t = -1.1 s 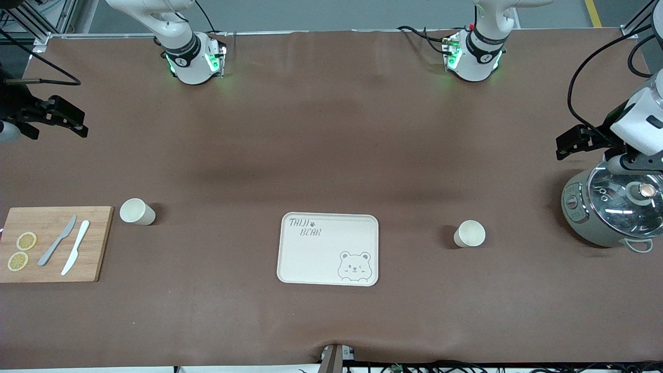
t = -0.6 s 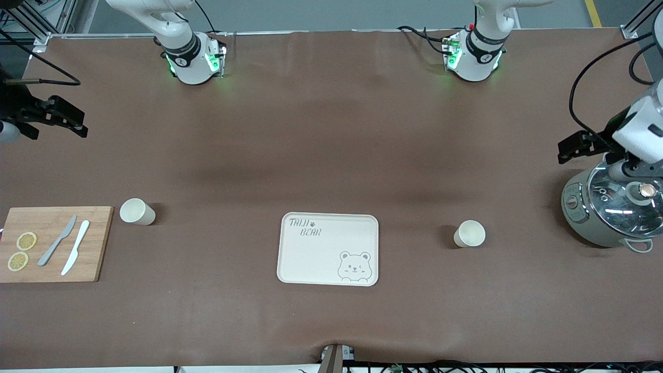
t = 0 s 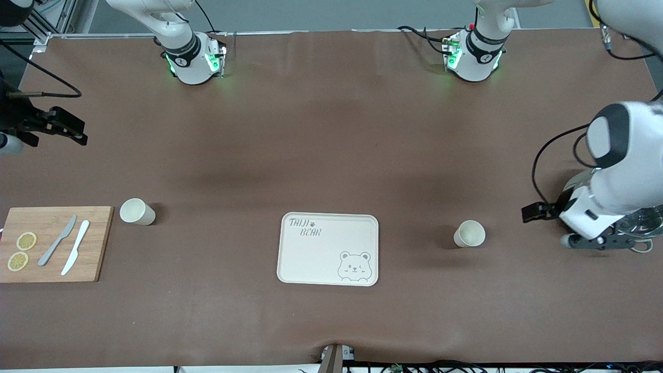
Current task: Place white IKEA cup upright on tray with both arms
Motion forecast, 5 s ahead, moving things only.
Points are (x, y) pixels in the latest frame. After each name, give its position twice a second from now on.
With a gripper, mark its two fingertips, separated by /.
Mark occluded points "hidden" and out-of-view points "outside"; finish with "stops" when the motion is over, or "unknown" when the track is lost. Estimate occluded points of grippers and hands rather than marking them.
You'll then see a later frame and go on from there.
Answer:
white cup: (137, 211) (137, 211) (137, 211) (137, 211) (137, 211) (137, 211) (139, 211) (140, 211) (153, 216) (192, 222) (238, 227)
white cup: (469, 234) (469, 234) (469, 234) (454, 235) (429, 237) (405, 237) (384, 235) (364, 233) stops
robot's left gripper: (526, 219)/(561, 219) (477, 228)/(505, 230) (476, 231)/(490, 232) (482, 237)/(483, 237) (462, 245)/(463, 245) (407, 236)/(408, 236) (384, 236)/(384, 235) (375, 231)/(375, 231) (370, 239)/(389, 235) (414, 255)/(445, 245) (496, 249)/(531, 243)
robot's right gripper: (40, 143)/(85, 141) (28, 151)/(73, 152) (43, 164)/(85, 164) (82, 202)/(117, 202) (94, 208)/(125, 209) (101, 213)/(130, 215) (122, 211)/(138, 212) (131, 213)/(132, 213) (137, 215)/(138, 215) (187, 226)/(188, 226) (245, 230)/(246, 230)

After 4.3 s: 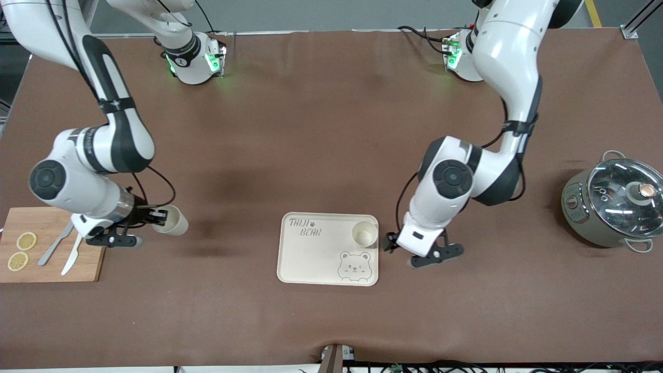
white cup: (171, 220) (217, 225) (262, 230) (288, 232) (292, 232) (296, 231) stops
robot's left gripper: (389, 250)/(419, 241) (454, 253)/(487, 245) (518, 248)/(554, 244) (511, 246)/(547, 242) (510, 245)/(545, 241) (517, 238)/(554, 235) (548, 186)/(591, 182) (552, 160)/(594, 157) (554, 147)/(596, 144) stops
robot's right gripper: (161, 222)/(162, 222) (219, 229)/(220, 229) (265, 230)/(266, 231) (291, 227)/(291, 227) (284, 228)/(295, 236) (264, 219)/(290, 234) (187, 205)/(218, 219) (85, 192)/(122, 200) (28, 157)/(73, 156) (33, 136)/(78, 133) (38, 137)/(83, 133)

